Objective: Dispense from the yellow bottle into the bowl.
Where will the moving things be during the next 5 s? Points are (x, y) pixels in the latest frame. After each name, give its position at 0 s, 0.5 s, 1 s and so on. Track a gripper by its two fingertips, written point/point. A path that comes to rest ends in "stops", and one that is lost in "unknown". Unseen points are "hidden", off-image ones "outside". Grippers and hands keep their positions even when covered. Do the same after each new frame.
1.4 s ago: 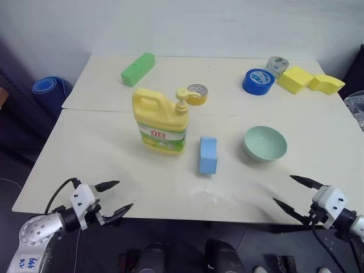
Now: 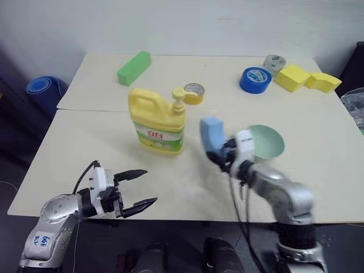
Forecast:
blue sponge: (213, 136) (318, 134) (302, 139) (305, 137) hidden hidden (303, 136) stops
green bowl: (264, 143) (264, 143) (264, 143) (264, 143) (248, 138) (232, 134) (240, 149) (245, 146) (249, 143) (232, 117) (218, 109)
left gripper: (148, 171)/(158, 198) (179, 154)/(188, 184) (171, 154)/(180, 183) (168, 153)/(177, 181) (177, 117)/(183, 135) (186, 82)/(189, 89) (178, 97)/(180, 107) (176, 128)/(180, 154) (175, 136)/(180, 169) (176, 80)/(182, 97) (184, 71)/(187, 75)
right gripper: (223, 143)/(206, 152) (326, 143)/(308, 146) (292, 138)/(274, 154) (251, 150)/(243, 158) (240, 148)/(234, 155) (230, 146)/(224, 152) (237, 161)/(233, 168) (242, 156)/(235, 167) (236, 152)/(231, 156) (223, 132)/(218, 138) (211, 124)/(207, 131)

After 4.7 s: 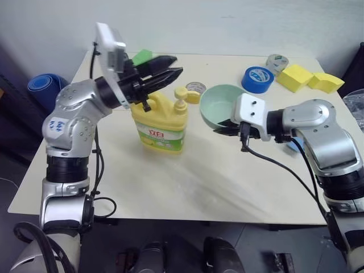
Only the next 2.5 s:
green bowl: (225, 107) (216, 108) (212, 104) (207, 101) (243, 138) (247, 145)
left gripper: (177, 58)/(183, 69) (185, 74)/(187, 78) (187, 81)/(189, 83) (189, 87)/(191, 89) (164, 116)/(166, 118) (152, 162)/(155, 173)
right gripper: (217, 123)/(213, 131) (210, 122)/(205, 130) (205, 118)/(200, 126) (201, 114)/(195, 122) (235, 147)/(230, 152) (245, 147)/(237, 164)

